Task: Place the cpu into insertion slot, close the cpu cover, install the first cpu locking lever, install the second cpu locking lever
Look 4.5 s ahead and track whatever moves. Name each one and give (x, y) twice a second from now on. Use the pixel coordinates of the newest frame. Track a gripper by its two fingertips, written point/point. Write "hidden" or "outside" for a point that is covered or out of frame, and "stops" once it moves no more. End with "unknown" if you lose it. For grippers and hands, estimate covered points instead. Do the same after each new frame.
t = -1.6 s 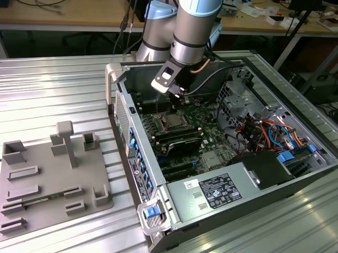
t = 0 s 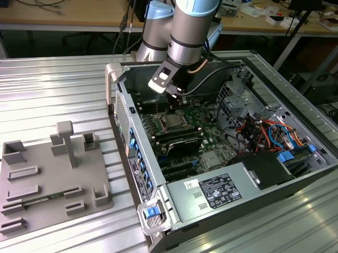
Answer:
metal CPU socket cover: (168, 108) (169, 108) (169, 109) (169, 110) (170, 112) (171, 116) (172, 120) stops
gripper: (172, 109)/(172, 109) (172, 109)/(172, 109) (171, 110)/(171, 110) (169, 113)/(169, 113) (168, 114)/(168, 114) (167, 116)/(167, 116) (168, 115)/(168, 115) (171, 114)/(171, 114) stops

